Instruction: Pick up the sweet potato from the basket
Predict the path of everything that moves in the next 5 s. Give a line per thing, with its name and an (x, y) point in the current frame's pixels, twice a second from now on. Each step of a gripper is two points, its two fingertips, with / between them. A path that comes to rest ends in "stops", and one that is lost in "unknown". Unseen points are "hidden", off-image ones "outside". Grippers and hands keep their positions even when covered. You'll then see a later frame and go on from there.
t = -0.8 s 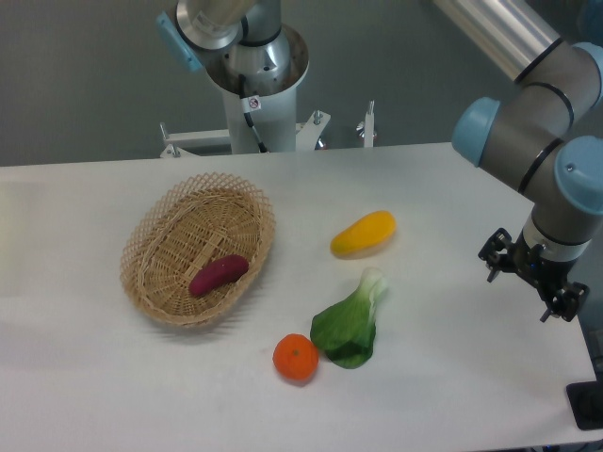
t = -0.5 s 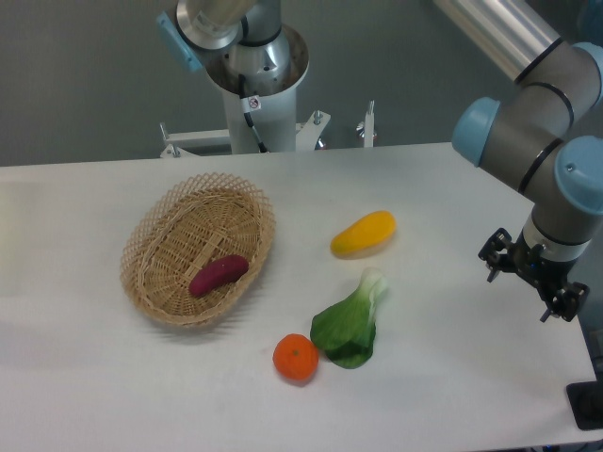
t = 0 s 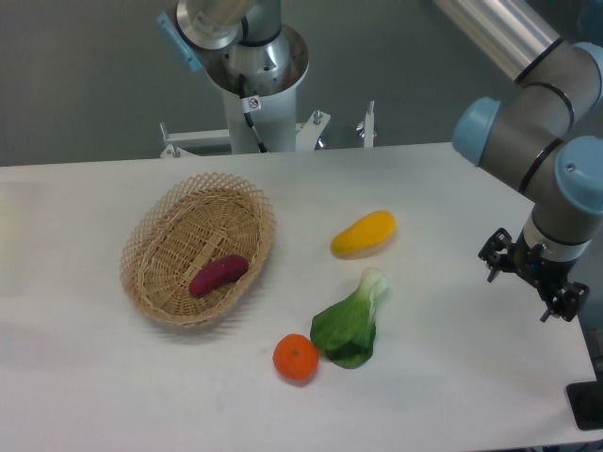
gripper: (544, 315)/(494, 279) (539, 315)/(489, 280) (491, 307)/(442, 276) (376, 313)/(330, 280) (275, 304)/(236, 270) (227, 285)/(196, 250) (218, 282)/(187, 248) (222, 291)/(190, 260) (224, 292)/(194, 261) (218, 287)/(201, 270) (204, 283)/(192, 271)

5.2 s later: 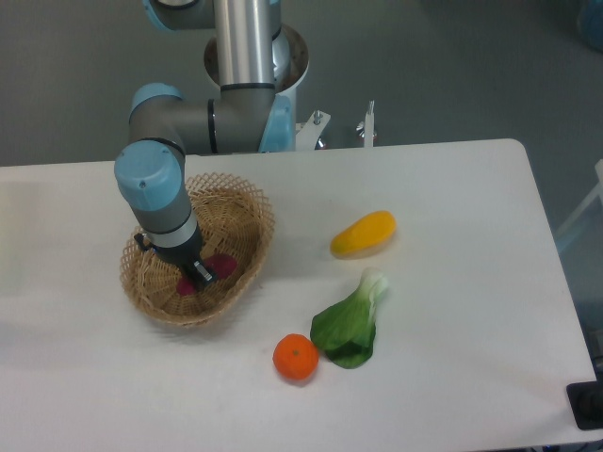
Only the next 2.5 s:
purple sweet potato: (206, 274) (235, 282) (317, 295) (425, 300) (501, 296) (529, 294)
gripper: (201, 286)/(189, 274) (229, 293)/(213, 281) (326, 306)/(307, 295) (441, 308)/(420, 298) (511, 308)/(490, 296) (539, 304)/(518, 291)

